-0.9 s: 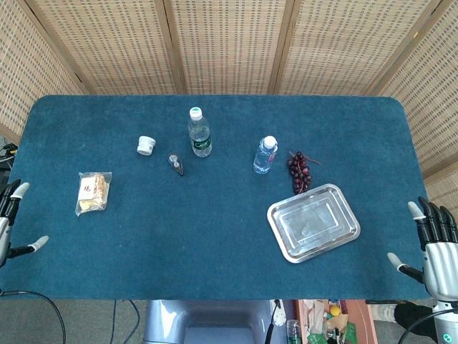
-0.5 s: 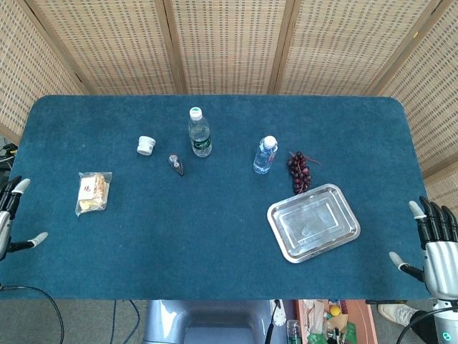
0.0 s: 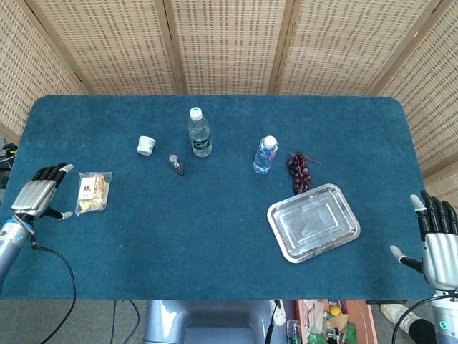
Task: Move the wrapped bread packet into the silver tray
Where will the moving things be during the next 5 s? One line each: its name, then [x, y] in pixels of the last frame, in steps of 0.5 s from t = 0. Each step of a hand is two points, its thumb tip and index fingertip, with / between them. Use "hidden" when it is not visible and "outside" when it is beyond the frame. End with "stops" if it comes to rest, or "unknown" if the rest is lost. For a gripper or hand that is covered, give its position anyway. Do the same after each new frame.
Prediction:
wrapped bread packet: [93, 193] [95, 189] [132, 195] [193, 228] [207, 236] [207, 236] [206, 236] [205, 235] [221, 228] [278, 217] [306, 218]
left hand: [72, 214]/[72, 166] [84, 205]/[91, 170] [120, 210]/[130, 175] [178, 235]/[198, 197] [147, 216]/[158, 166] [77, 209]/[66, 154] [64, 216]/[47, 162] [60, 219]/[42, 165] [62, 219]/[46, 166] [66, 221]/[52, 169] [69, 223]/[56, 171]
right hand: [391, 247]/[412, 196] [393, 244]/[414, 193] [393, 244]/[416, 192] [398, 245]/[421, 192] [363, 245]/[362, 195] [301, 248]/[278, 225] [231, 251]/[216, 244] [200, 253]/[189, 249] [212, 246]/[198, 238] [267, 233]/[253, 222] [302, 223]/[282, 202]

